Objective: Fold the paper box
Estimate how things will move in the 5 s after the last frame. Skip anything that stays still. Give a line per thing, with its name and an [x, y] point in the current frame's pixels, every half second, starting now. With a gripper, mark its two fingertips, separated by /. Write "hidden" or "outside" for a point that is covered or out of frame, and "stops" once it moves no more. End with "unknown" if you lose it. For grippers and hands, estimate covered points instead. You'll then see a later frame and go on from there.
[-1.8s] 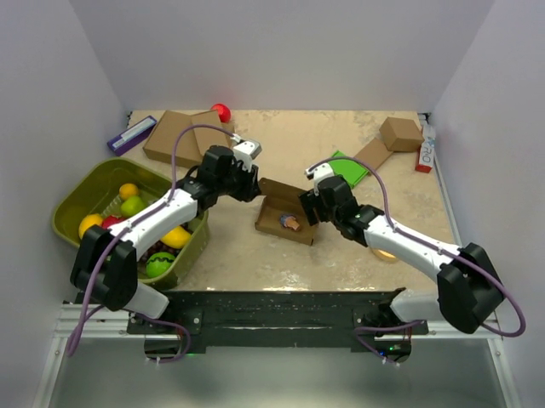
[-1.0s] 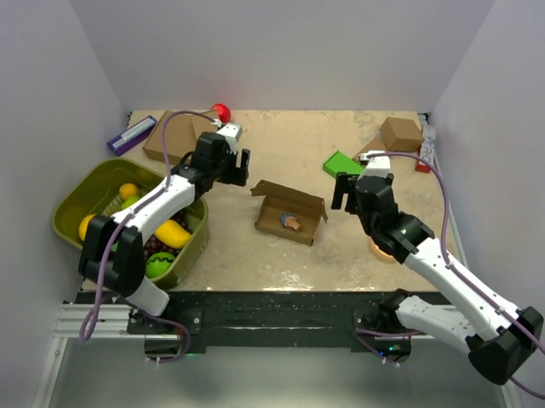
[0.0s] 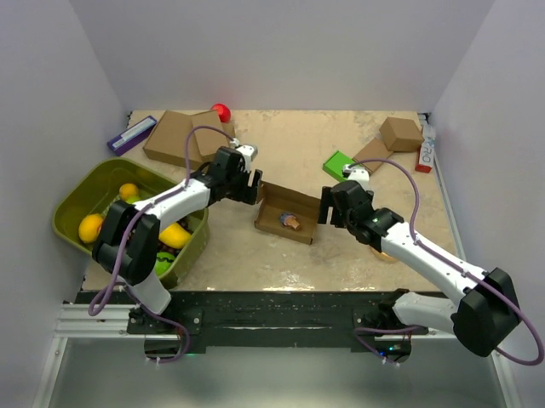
brown paper box: [288, 212] [296, 214] [300, 213] [300, 214] [300, 214] [301, 213] [304, 215] stops
small blue and tan toy: [290, 222] [299, 221] [302, 221] stops
robot's left gripper: [236, 191]/[257, 197] [246, 196]/[266, 203] [247, 196]/[267, 203] [241, 194]/[262, 200] [240, 195]/[261, 201] [249, 197]/[268, 204] [255, 198]/[274, 205] [252, 209]/[271, 217] [247, 202]/[268, 211] [246, 181]/[268, 185] [264, 186]/[284, 186]
robot's right gripper: [322, 212]/[350, 214] [314, 213]/[340, 216] [320, 215]/[342, 217] [344, 200]/[369, 204] [350, 195]/[371, 200] [334, 199]/[352, 203] [332, 210]/[350, 214] [336, 216]/[353, 220] [345, 205]/[372, 212] [327, 181]/[354, 189] [318, 192]/[341, 202]

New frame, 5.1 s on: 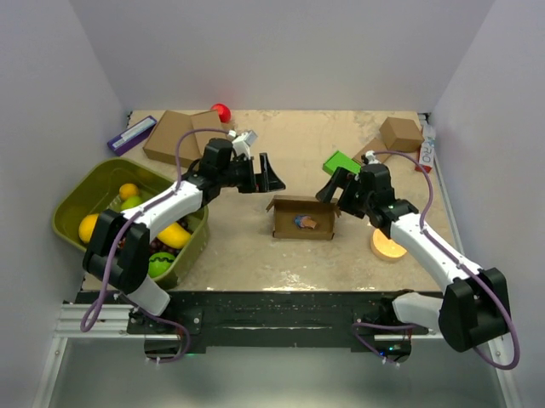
brown paper box: [304, 218] [301, 219] [298, 219] [298, 222] [299, 227] [299, 227] [300, 226] [299, 226] [299, 226] [296, 222] [292, 217]
robot's left gripper: [265, 187]/[284, 186] [270, 192]/[287, 192] [278, 192]/[293, 191] [259, 182]/[281, 184] [259, 206]/[279, 204] [257, 190]/[279, 192] [248, 201]/[272, 216] [250, 212]/[272, 226] [255, 218]/[265, 224] [265, 215]/[265, 215] [269, 202]/[269, 202]
robot's right gripper: [318, 195]/[340, 205] [315, 196]/[335, 207] [313, 190]/[330, 203] [314, 196]/[331, 209] [314, 196]/[331, 209] [326, 193]/[346, 204] [333, 201]/[357, 201] [321, 215]/[344, 212] [322, 212]/[336, 210] [323, 213]/[326, 212] [320, 208]/[323, 208]

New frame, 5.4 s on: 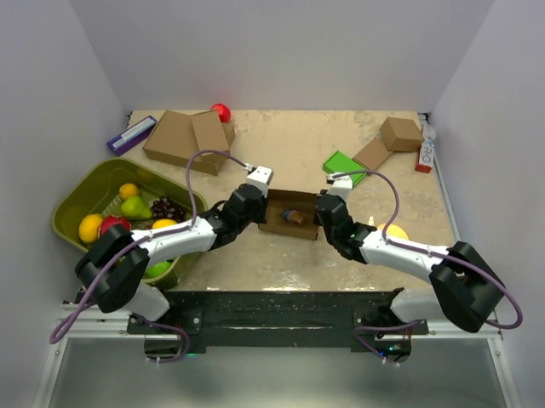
brown paper box: [290, 214] [287, 217] [288, 218] [289, 221] [290, 223] [288, 223] [288, 223] [290, 224] [296, 226] stops
robot's left gripper: [266, 205]/[266, 205] [258, 210]/[258, 210] [259, 214]/[259, 214] [256, 216]/[258, 217] [239, 222]/[261, 232] [249, 208]/[273, 218] [246, 190]/[270, 198] [245, 190]/[269, 197] [247, 193]/[270, 199] [257, 207]/[278, 210] [273, 211]/[288, 211]
robot's right gripper: [318, 204]/[320, 205] [308, 214]/[316, 214] [307, 218]/[333, 221] [287, 191]/[307, 192] [283, 220]/[300, 221] [280, 216]/[306, 218] [308, 226]/[330, 232] [313, 225]/[321, 230] [327, 229]/[328, 229] stops

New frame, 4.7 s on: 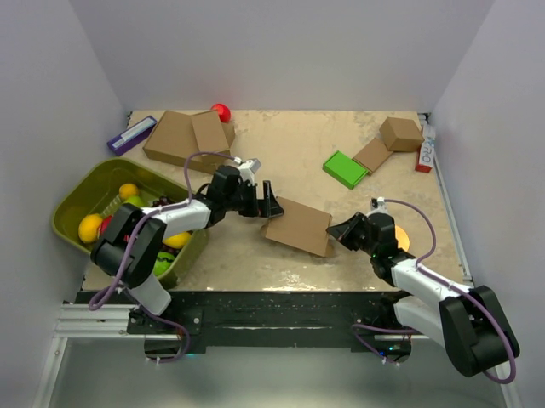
brown paper box: [297, 226] [301, 226] [297, 226] [289, 227] [284, 228] [285, 229] [294, 220] stops
robot's left gripper: [263, 210]/[283, 211] [279, 211]/[286, 210] [277, 216]/[285, 215] [265, 218]/[273, 214] [261, 219]/[269, 215] [258, 218]/[270, 212] [232, 158]/[251, 160] [227, 169]/[246, 180] [241, 179]/[257, 194] [248, 182]/[265, 198] [253, 188]/[269, 203]
robot's right gripper: [329, 230]/[329, 230] [331, 229]/[332, 229] [272, 223]/[298, 208] [270, 252]/[293, 230] [280, 244]/[300, 227] [284, 244]/[295, 232] [296, 230]/[307, 218] [292, 229]/[300, 218] [291, 222]/[310, 200] [312, 229]/[337, 221] [320, 230]/[336, 229]

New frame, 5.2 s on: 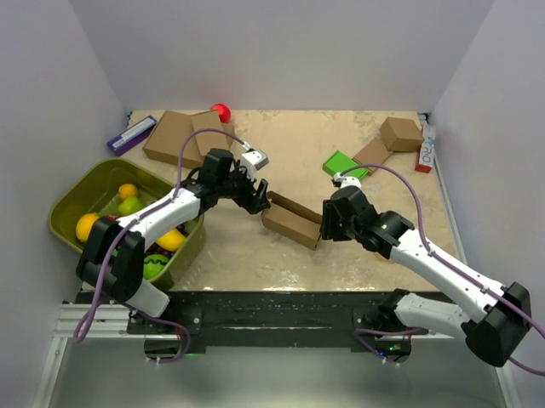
robot's left gripper: [256, 191]/[270, 205] [260, 197]/[270, 206] [265, 202]/[270, 207] [266, 203]/[271, 207] [266, 203]/[270, 207] [266, 202]/[269, 205] [267, 209]/[270, 212] [256, 198]/[271, 208] [261, 194]/[271, 202] [264, 196]/[271, 201] [269, 199]/[269, 200]
robot's right gripper: [321, 230]/[333, 229] [323, 229]/[329, 229] [324, 230]/[325, 230] [322, 229]/[322, 229] [319, 230]/[319, 230] [314, 236]/[318, 236] [312, 232]/[334, 233] [324, 228]/[342, 229] [292, 230]/[314, 225] [275, 233]/[293, 223] [281, 236]/[294, 227]

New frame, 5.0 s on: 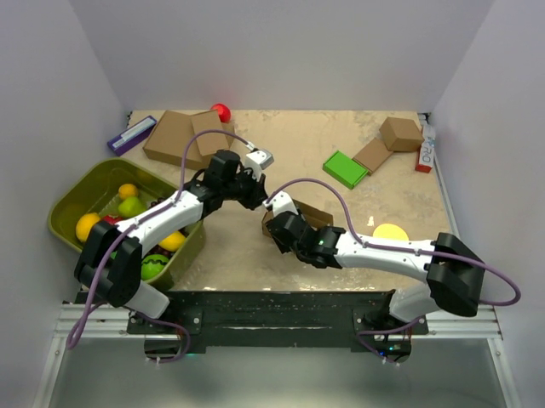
robot's left gripper: [269, 199]/[269, 200] [268, 203]/[268, 203] [262, 197]/[267, 201] [264, 190]/[275, 199] [272, 192]/[275, 195] [274, 194]/[274, 194] [268, 202]/[268, 202] [267, 205]/[267, 205] [267, 207]/[267, 207] [268, 210]/[268, 210] [267, 213]/[267, 213]

